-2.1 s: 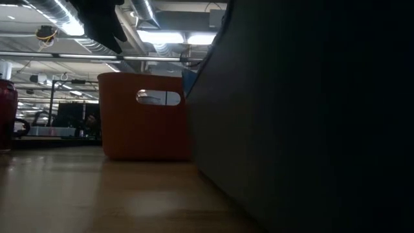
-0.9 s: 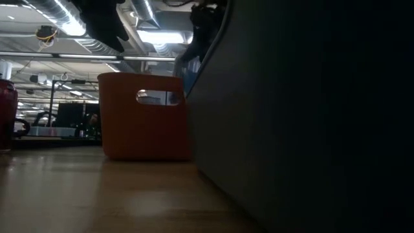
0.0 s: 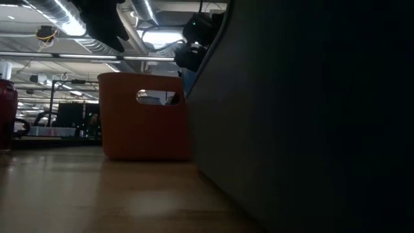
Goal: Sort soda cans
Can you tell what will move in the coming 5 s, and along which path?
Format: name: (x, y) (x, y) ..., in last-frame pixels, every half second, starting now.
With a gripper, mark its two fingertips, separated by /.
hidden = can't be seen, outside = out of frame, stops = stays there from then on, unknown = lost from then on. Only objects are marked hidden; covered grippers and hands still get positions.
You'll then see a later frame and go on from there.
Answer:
robot's right gripper: (173, 97)/(181, 102) (173, 94)/(183, 99) (207, 43)/(211, 57) (306, 18)/(296, 40) outside/(411, 33) outside outside outside stops

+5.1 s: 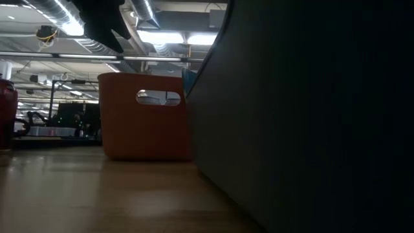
blue and white can: hidden hidden hidden hidden (188, 34) (185, 35) (183, 56) (175, 96) (169, 109) stops
robot's left gripper: (123, 51)/(130, 39) (123, 51)/(130, 39) (124, 52)/(131, 40) (144, 47)/(147, 34) (161, 30)/(161, 30) (169, 50)/(169, 50) (144, 48)/(144, 48) (128, 32)/(128, 32) (126, 34)/(126, 33) (126, 33)/(126, 33) (128, 33)/(128, 30)
robot's right gripper: outside outside outside (222, 6)/(224, 18) (195, 12)/(197, 22) (188, 4)/(190, 15) (177, 28)/(181, 36) (171, 84)/(178, 85) (161, 102)/(172, 102) (166, 99)/(177, 98) (175, 90)/(185, 89)

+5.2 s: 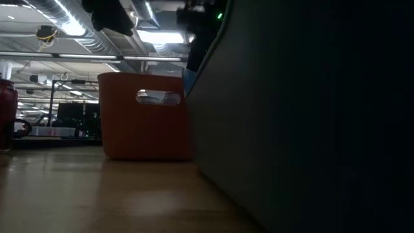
robot's left gripper: (133, 35)/(133, 28) (136, 21)/outside outside outside outside outside outside outside outside outside outside
robot's right gripper: (187, 71)/(196, 72) (221, 60)/(222, 62) (250, 61)/(251, 57) (240, 45)/(244, 45) (239, 39)/(244, 42) stops

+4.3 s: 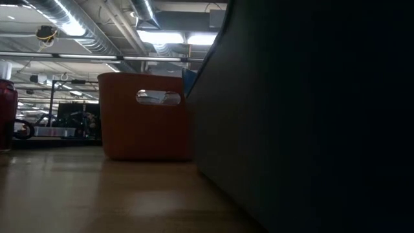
blue and white can: hidden hidden hidden hidden hidden (142, 61) (148, 89) (154, 116) stops
robot's left gripper: outside outside outside (41, 12)/outside (124, 35)/(120, 26) (137, 65)/(135, 57) (140, 102)/(137, 99) (148, 109)/(146, 107) (147, 75)/(148, 68) (139, 53)/(145, 55) (130, 63)/(140, 67)
robot's right gripper: (239, 39)/(244, 42) (239, 39)/(244, 42) (239, 39)/(244, 42) (246, 44)/(250, 45) (247, 51)/(247, 47) (256, 65)/(254, 57) (255, 65)/(252, 57) (252, 64)/(249, 56) (252, 64)/(249, 56) (254, 65)/(254, 58) (253, 65)/(253, 58)

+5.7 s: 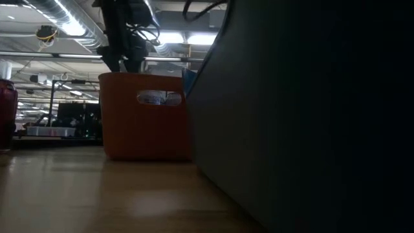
dented red soda can: hidden hidden hidden hidden hidden hidden hidden (167, 10) hidden hidden (226, 8)
robot's left gripper: (120, 78)/(134, 82) (115, 94)/(131, 99) (113, 109)/(130, 113) (114, 119)/(129, 122) (119, 113)/(131, 115) (120, 78)/(132, 76) (131, 45)/(139, 33) (156, 4)/outside outside outside (243, 31)/(255, 2)
robot's right gripper: (266, 88)/(267, 78) (265, 72)/(267, 64) (265, 72)/(267, 64) (265, 72)/(267, 64) (280, 82)/(280, 72) (285, 66)/(287, 58) (304, 52)/(305, 49) (332, 35)/(330, 40) (347, 27)/(341, 36) (345, 27)/(340, 36) (357, 38)/(349, 41)

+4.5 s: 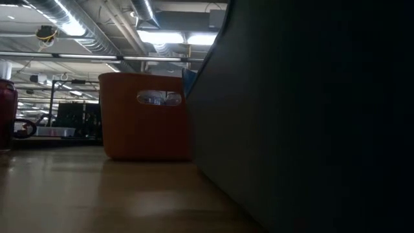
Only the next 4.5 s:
robot's left gripper: outside (243, 31)/(255, 2) (254, 87)/(270, 76) (262, 91)/(280, 81) (267, 95)/(288, 84) (279, 87)/(307, 71) (287, 80)/(317, 62) (237, 39)/(255, 8) (144, 76)/(142, 75) (142, 95)/(136, 94)
robot's right gripper: (345, 27)/(340, 36) (357, 38)/(349, 41) (360, 41)/(354, 43) (356, 48)/(351, 48) (360, 55)/(354, 54) (360, 54)/(354, 54) (360, 54)/(354, 54) (359, 54)/(354, 54) (354, 52)/(350, 52) (355, 52)/(350, 52)

